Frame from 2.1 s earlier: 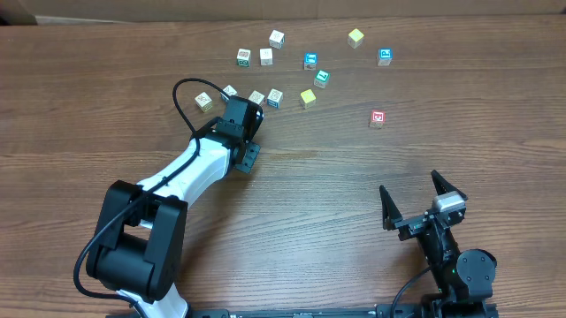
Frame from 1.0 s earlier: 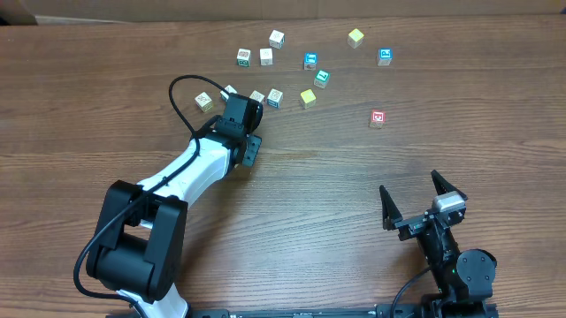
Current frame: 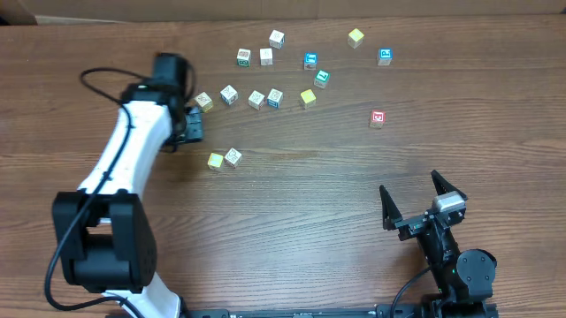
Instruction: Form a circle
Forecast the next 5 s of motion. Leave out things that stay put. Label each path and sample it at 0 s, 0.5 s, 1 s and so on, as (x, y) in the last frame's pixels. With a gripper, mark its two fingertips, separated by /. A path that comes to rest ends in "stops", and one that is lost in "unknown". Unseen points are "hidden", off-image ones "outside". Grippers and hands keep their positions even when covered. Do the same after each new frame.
robot's left gripper: (173, 137)/(193, 134) (197, 155)/(197, 155) (222, 167)/(223, 167) (213, 145)/(213, 145) (215, 161)/(216, 161) (215, 161)/(217, 160) (216, 160)/(216, 160) (220, 159)/(220, 159) stops

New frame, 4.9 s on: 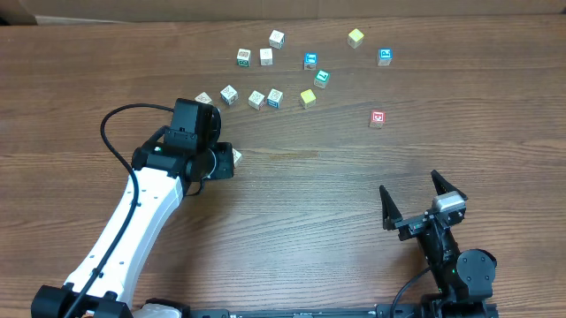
robot's left gripper: (222, 161)/(222, 161) (222, 161)/(229, 161) (224, 162)/(227, 162) (226, 162)/(226, 162) (227, 160)/(227, 160) (227, 159)/(227, 160) (234, 163)/(235, 163) (230, 168)/(230, 168) (231, 169)/(231, 169) (231, 174)/(231, 174) (228, 174)/(228, 174)

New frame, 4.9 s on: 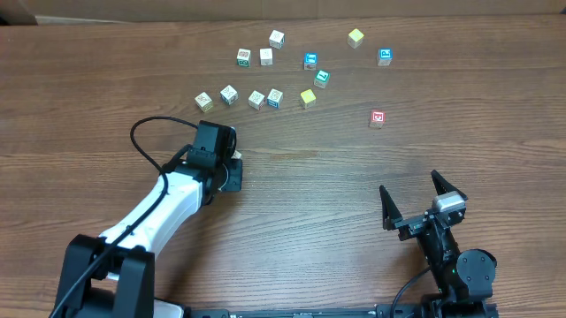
robot's left gripper: (228, 173)/(228, 173) (224, 173)/(224, 173) (220, 174)/(220, 174) (217, 176)/(217, 176) (197, 166)/(222, 168) (194, 161)/(218, 166) (201, 159)/(220, 165) (200, 162)/(223, 169) (202, 162)/(224, 168) (205, 163)/(223, 168) (206, 165)/(222, 171)

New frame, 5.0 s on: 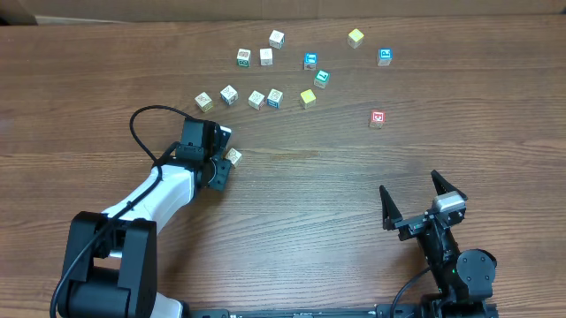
robot's left gripper: (206, 165)/(222, 171) (206, 164)/(220, 169) (208, 164)/(218, 168) (208, 166)/(217, 169) (207, 167)/(217, 172) (207, 164)/(217, 168) (208, 167)/(218, 172) (208, 165)/(218, 170) (206, 163)/(220, 171) (205, 162)/(223, 173) (192, 136)/(221, 148)

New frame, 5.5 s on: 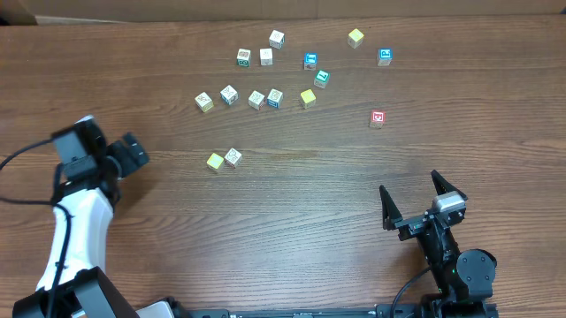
robot's left gripper: (100, 166)/(137, 145) (91, 176)/(125, 150) stops
robot's right gripper: (384, 187)/(430, 172) (384, 187)/(430, 172) (384, 187)/(430, 172) (387, 185)/(433, 170) (385, 185)/(431, 170) (404, 184)/(457, 165) (420, 162)/(480, 138) (420, 61)/(481, 44) outside (374, 10)/(419, 10) (373, 13)/(417, 13)

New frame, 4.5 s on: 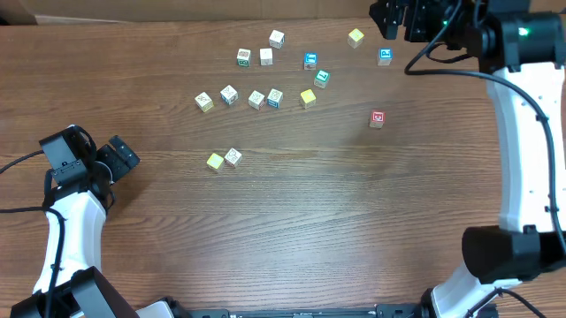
robot's right gripper: (374, 10)/(419, 10) (373, 13)/(417, 13) (373, 13)/(417, 13) (373, 13)/(417, 13) (373, 13)/(417, 13) outside (307, 28)/(345, 25) (265, 86)/(288, 86) (266, 85)/(289, 90) (270, 96)/(286, 100) (276, 98)/(284, 99)

